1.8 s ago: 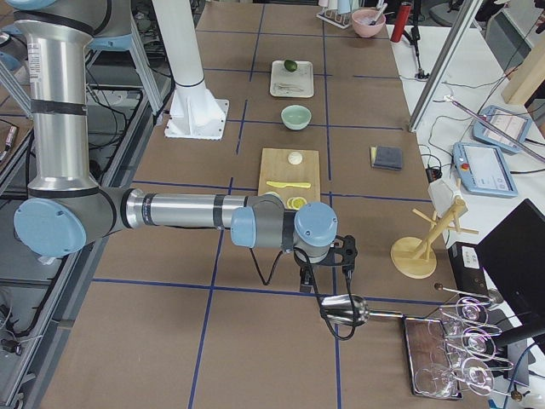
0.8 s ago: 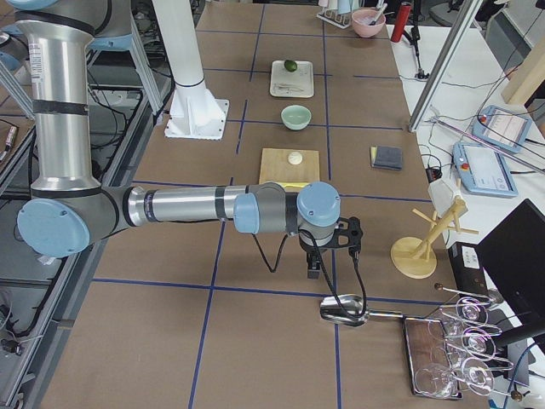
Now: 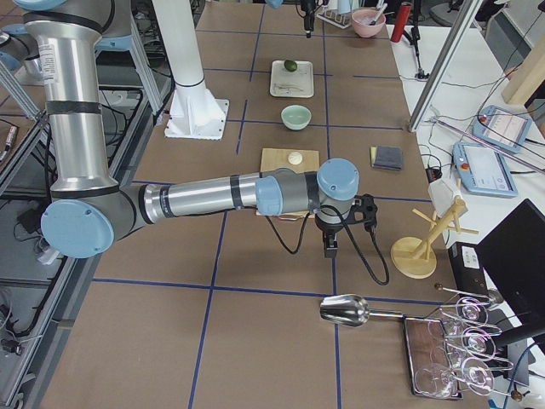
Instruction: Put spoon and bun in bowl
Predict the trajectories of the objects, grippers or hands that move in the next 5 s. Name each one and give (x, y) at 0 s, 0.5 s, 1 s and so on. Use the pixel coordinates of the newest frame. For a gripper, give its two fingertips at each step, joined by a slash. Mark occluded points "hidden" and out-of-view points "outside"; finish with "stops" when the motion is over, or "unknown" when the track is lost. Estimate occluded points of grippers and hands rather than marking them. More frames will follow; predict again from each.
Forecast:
white spoon: (288, 87) (288, 87) (288, 87) (288, 87) (288, 87) (288, 87) (288, 87) (296, 75) (301, 72) (303, 76) (303, 79)
robot's left gripper: (310, 32)/(307, 38) (304, 54)/(302, 61) (298, 73)/(297, 81) (295, 80)/(293, 89) (292, 84)/(290, 92) (291, 87)/(290, 92) (292, 87)/(291, 88) (301, 74)/(300, 75) (307, 74)/(307, 75) (306, 80)/(306, 81) (304, 83)/(305, 84)
robot's right gripper: (325, 222)/(327, 251) (325, 193)/(325, 220) (322, 177)/(320, 203) (315, 167)/(313, 191) (315, 164)/(313, 187) (315, 163)/(313, 187) (314, 162)/(312, 185) (311, 158)/(310, 179) (306, 148)/(305, 166) (296, 147)/(295, 163) (295, 152)/(294, 166)

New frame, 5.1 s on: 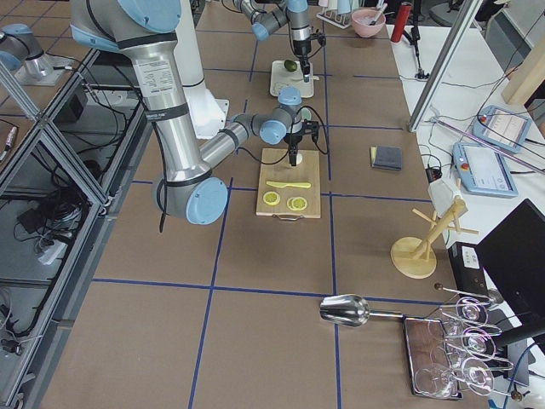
white spoon: (303, 79) (303, 90) hidden hidden hidden hidden (302, 116) (302, 116) (302, 116) (302, 116) hidden
white round bun: (295, 158) (295, 158) (296, 156) (299, 153) (301, 138) (304, 122) (306, 107) (304, 105) (300, 108) (297, 119) (295, 123)
robot's left gripper: (304, 85)/(305, 86) (304, 95)/(305, 96) (306, 105)/(307, 106) (306, 103)/(309, 106) (313, 87)/(318, 92) (318, 62)/(320, 69) (325, 46)/(326, 55) (331, 34)/(330, 44) (332, 24)/(329, 34) (333, 15)/(329, 26) (332, 8)/(327, 19)
robot's right gripper: (294, 152)/(293, 166) (294, 157)/(294, 160) (296, 154)/(296, 156) (298, 153)/(298, 155) (304, 138)/(304, 140) (307, 114)/(307, 116) (304, 104)/(304, 106) (300, 103)/(300, 106) (299, 94)/(300, 107) (298, 89)/(300, 105) (299, 89)/(300, 105)

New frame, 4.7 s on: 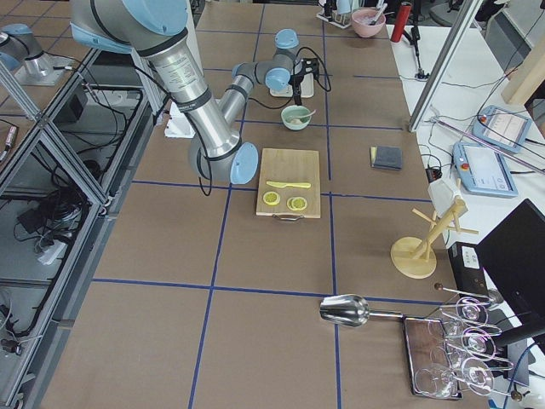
robot's left gripper: (333, 12)/(329, 23) (329, 6)/(324, 16) outside/(315, 5) outside/(307, 2) outside/(305, 1) outside/(305, 1) outside/(303, 2) stops
robot's right gripper: (298, 89)/(299, 105) (301, 89)/(302, 105) (309, 108)/(312, 124) (321, 143)/(326, 163) (321, 189)/(329, 213) (310, 231)/(319, 260) (298, 262)/(302, 293) (298, 265)/(300, 297) stops

